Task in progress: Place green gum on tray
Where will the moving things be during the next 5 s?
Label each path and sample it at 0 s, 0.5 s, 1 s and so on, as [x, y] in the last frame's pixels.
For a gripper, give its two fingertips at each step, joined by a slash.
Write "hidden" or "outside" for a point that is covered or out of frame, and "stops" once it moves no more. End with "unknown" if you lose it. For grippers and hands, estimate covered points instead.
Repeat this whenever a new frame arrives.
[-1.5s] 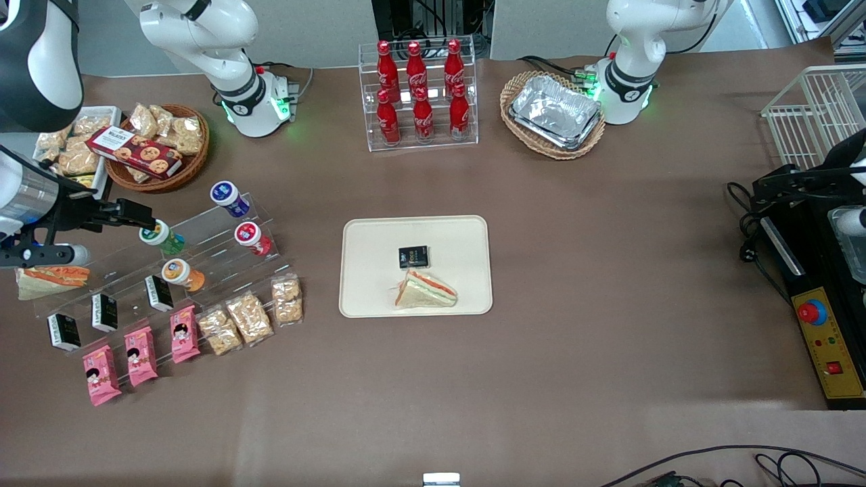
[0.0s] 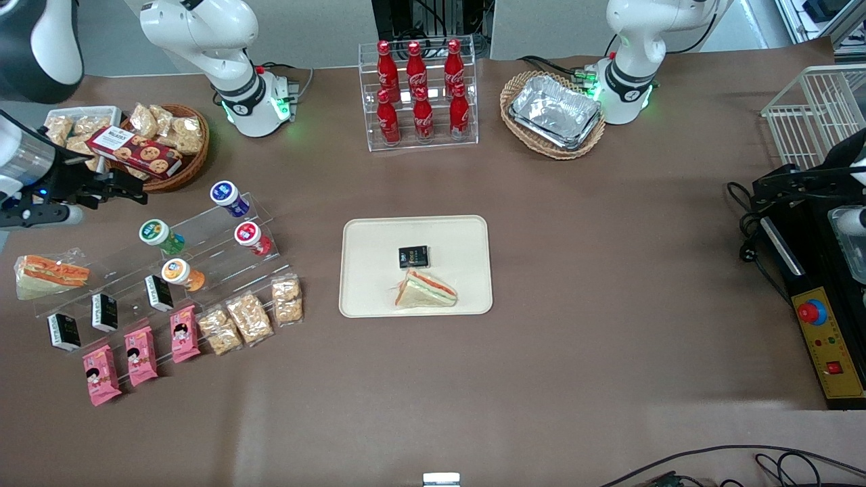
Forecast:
green gum bottle with white lid: [161, 237] [161, 237] [161, 237] [161, 237] [154, 233] [135, 215] [213, 211] [304, 224] [362, 236] [363, 242] hidden
gripper: [101, 205]/[145, 200] [116, 227]/[156, 219] [130, 238]/[168, 230] [142, 238]/[171, 232] [141, 235]/[164, 228] [97, 213]/[124, 204] [197, 206]/[224, 199] [294, 218]/[319, 214] [349, 233]/[373, 231] [349, 243]/[371, 241] [353, 247]/[375, 246]

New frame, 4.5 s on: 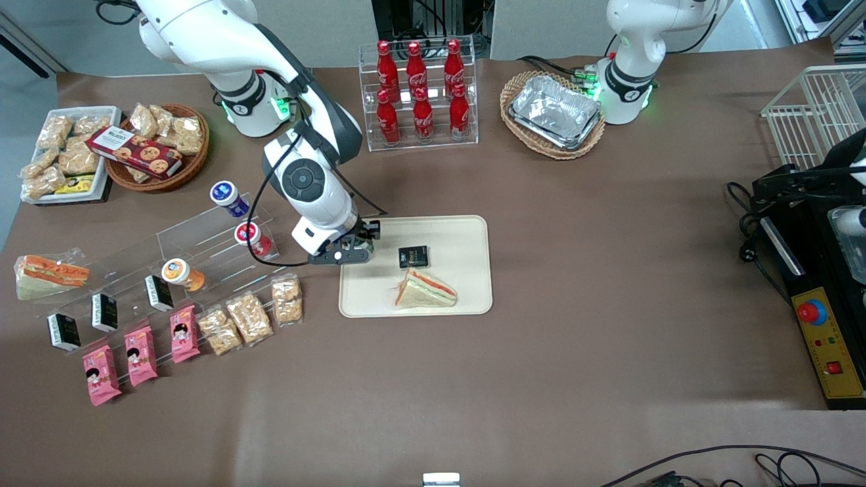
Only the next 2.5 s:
gripper: [349, 243]/[371, 241] [353, 246]/[375, 245] [348, 248]/[378, 247] [301, 258]/[338, 262] [216, 240]/[257, 248] [110, 236]/[152, 239]

